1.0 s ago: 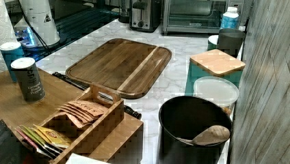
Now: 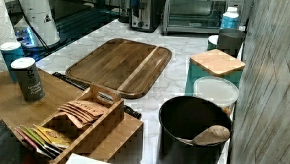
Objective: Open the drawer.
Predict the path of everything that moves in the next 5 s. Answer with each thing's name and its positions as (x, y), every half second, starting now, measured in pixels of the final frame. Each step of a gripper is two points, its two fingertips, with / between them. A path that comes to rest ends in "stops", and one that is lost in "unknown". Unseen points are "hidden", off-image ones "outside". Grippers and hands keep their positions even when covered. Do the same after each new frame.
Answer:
black robot gripper: outside outside (65, 60)/(102, 53) (70, 61)/(105, 54) (78, 64)/(110, 57) (84, 68)/(113, 61) (84, 78)/(112, 72) (85, 88)/(111, 83) (85, 95)/(111, 90) (85, 97)/(112, 93) (89, 97)/(116, 92)

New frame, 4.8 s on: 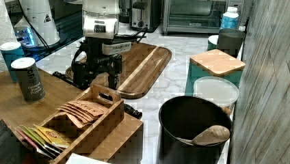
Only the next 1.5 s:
wooden drawer with black handle: (85, 102) (93, 97) (103, 91) (116, 82)
black robot gripper: (85, 99)/(112, 95) (94, 93)/(122, 88) (105, 85)/(132, 81) (122, 73)/(145, 70)

